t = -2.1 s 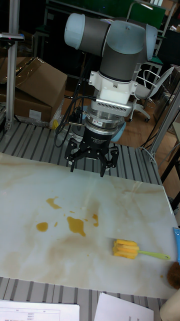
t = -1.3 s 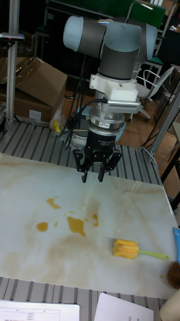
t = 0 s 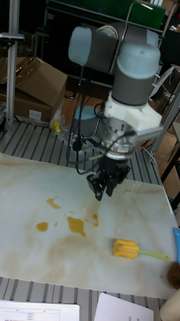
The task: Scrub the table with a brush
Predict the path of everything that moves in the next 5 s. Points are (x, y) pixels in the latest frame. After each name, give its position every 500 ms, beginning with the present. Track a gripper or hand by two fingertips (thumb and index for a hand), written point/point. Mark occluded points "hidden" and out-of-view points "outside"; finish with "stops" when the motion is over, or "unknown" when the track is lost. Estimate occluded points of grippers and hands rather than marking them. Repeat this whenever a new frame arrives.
yellow sponge brush with green handle: (137, 250) (137, 250) (137, 250) (137, 250) (137, 250) (137, 250) (134, 250) (130, 247) (119, 239) (107, 232) (100, 232)
black two-finger gripper: (100, 201)/(110, 196) (105, 214)/(118, 205) (114, 229)/(124, 215) (120, 243)/(128, 228) (127, 258)/(133, 240) (129, 262)/(133, 244) (124, 255)/(127, 243) (117, 246)/(119, 240) (106, 237)/(109, 231) (94, 229)/(97, 224) (87, 229)/(90, 224)

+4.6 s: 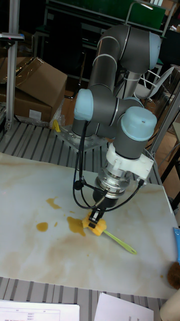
yellow sponge brush with green handle: (104, 231) (100, 231) (98, 229) (97, 225) (98, 221) (99, 216) (98, 216) (100, 219) (103, 219) (102, 220) (99, 225)
black two-finger gripper: (92, 227)/(95, 222) (86, 228)/(89, 223) (84, 225)/(87, 221) (84, 221)/(86, 217) (84, 218)/(87, 213) (85, 214)/(87, 210) (85, 214)/(87, 210) (87, 219)/(89, 215) (89, 220)/(91, 215) (89, 221)/(90, 216) (87, 226)/(87, 221)
human hand: outside outside outside outside outside (105, 212)/(103, 215) (106, 214)/(103, 217) (108, 215)/(106, 218) (110, 215)/(108, 218) (110, 216)/(108, 219) (108, 219)/(106, 223)

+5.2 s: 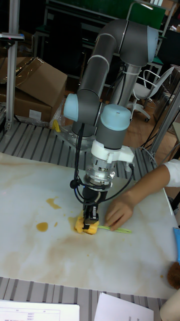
yellow sponge brush with green handle: (98, 227) (105, 221) (95, 221) (93, 223) (75, 225) (70, 227) (68, 229) (65, 224) (62, 216) (66, 215) (73, 217)
black two-finger gripper: (86, 229)/(86, 223) (91, 221)/(93, 216) (82, 222)/(84, 217) (79, 222)/(81, 217) (62, 225)/(64, 220) (56, 228)/(58, 222) (55, 231)/(56, 225) (52, 224)/(53, 219) (48, 216)/(50, 211) (52, 214)/(55, 210) (58, 215)/(61, 211)
human hand: (107, 221)/(105, 225) (145, 202)/(147, 207) (139, 200)/(141, 205) (141, 200)/(143, 204) (141, 200)/(143, 205) (141, 200)/(143, 205) (141, 200)/(143, 205) stops

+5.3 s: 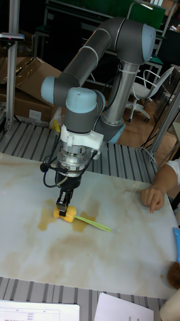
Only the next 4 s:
yellow sponge brush with green handle: (76, 218) (76, 222) (83, 226) (94, 229) (100, 229) (102, 214) (93, 218) (86, 220) (84, 222)
black two-finger gripper: (62, 216)/(65, 211) (62, 219)/(64, 214) (68, 222)/(71, 218) (79, 225)/(82, 221) (86, 226)/(89, 221) (89, 209)/(92, 205) (79, 215)/(81, 210) (72, 218)/(75, 210) (69, 219)/(74, 208)

